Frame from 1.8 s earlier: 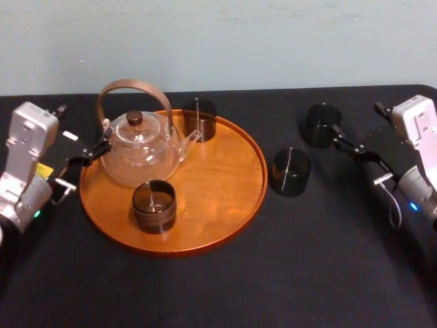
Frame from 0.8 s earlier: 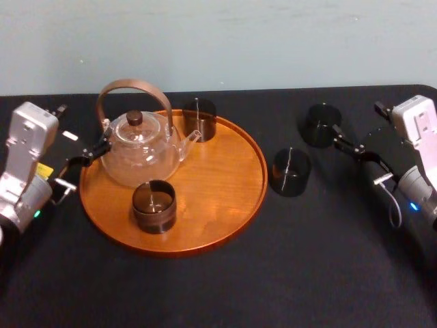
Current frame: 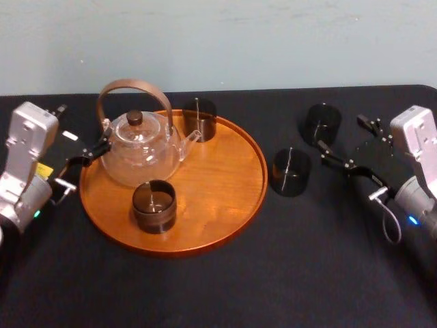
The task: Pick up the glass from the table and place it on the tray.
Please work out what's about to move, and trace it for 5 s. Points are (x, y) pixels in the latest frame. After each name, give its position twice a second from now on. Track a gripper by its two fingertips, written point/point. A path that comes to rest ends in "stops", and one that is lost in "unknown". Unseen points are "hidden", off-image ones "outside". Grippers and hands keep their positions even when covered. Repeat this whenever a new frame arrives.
robot's right gripper: (322, 146)/(358, 123) (306, 172)/(340, 146) (299, 182)/(332, 157) (299, 186)/(332, 162) (295, 186)/(325, 165) (287, 181)/(317, 159) (280, 178)/(309, 157) (276, 176)/(304, 155) (274, 175)/(302, 154) stops

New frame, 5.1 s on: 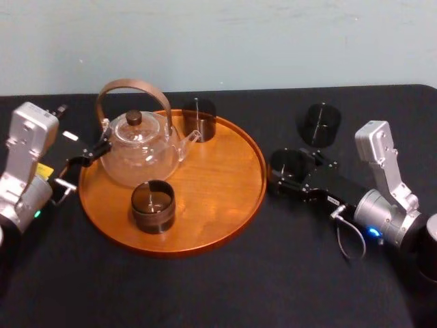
smoky glass cup: (287, 173) (276, 169) (263, 167) (241, 168) (219, 170) (206, 176) (210, 178) (213, 182) (210, 186) (208, 190) (207, 193)
robot's right gripper: (275, 175)/(300, 156) (265, 167)/(290, 146) (254, 168)/(279, 145) (230, 164)/(255, 140) (202, 172)/(227, 145) (193, 182)/(216, 154) (197, 183)/(221, 156) (201, 186)/(224, 161) (197, 191)/(219, 165) (195, 195)/(218, 169) (195, 199)/(218, 173)

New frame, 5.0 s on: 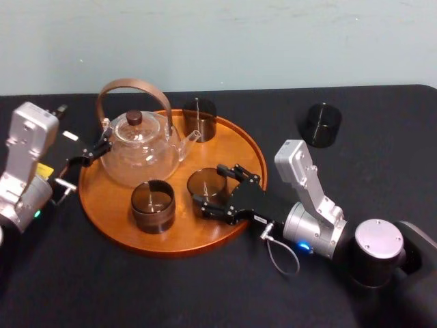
robot's right gripper: (195, 199)/(218, 173) (195, 200)/(217, 174) (195, 202)/(219, 174) (199, 202)/(224, 174) (223, 201)/(250, 172) (280, 174)/(312, 150) (318, 157)/(350, 142) (333, 148)/(365, 137) (329, 145)/(360, 134) (323, 139)/(355, 128) (326, 135)/(358, 125)

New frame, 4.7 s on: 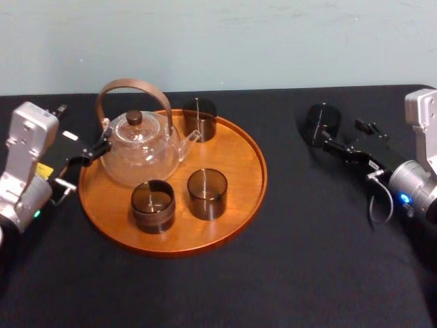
smoky glass cup: (322, 125) (322, 125) (322, 124) (322, 124) (321, 124) (321, 125) (312, 124) (277, 135) (250, 148) (241, 152) (234, 155)
robot's right gripper: (324, 136)/(356, 126) (324, 133)/(355, 123) (316, 126)/(346, 116) (308, 126)/(338, 117) (305, 127)/(334, 117) (306, 126)/(333, 118) (299, 127)/(325, 117) (264, 141)/(288, 123) (233, 159)/(256, 137) (229, 162)/(251, 140) (220, 165)/(242, 143)

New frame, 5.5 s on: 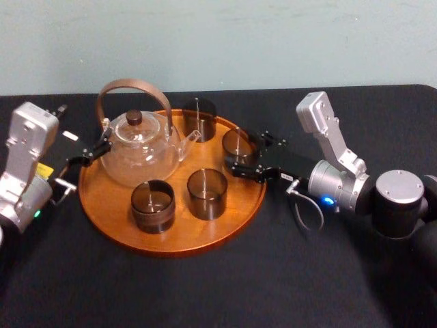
robot's right gripper: (228, 161)/(250, 139) (232, 156)/(255, 136) (226, 154)/(248, 134) (221, 155)/(243, 135) (221, 156)/(243, 137) (221, 157)/(243, 137) (222, 154)/(246, 133) (229, 158)/(254, 135) (253, 159)/(279, 136) (311, 142)/(342, 123) (341, 131)/(374, 116)

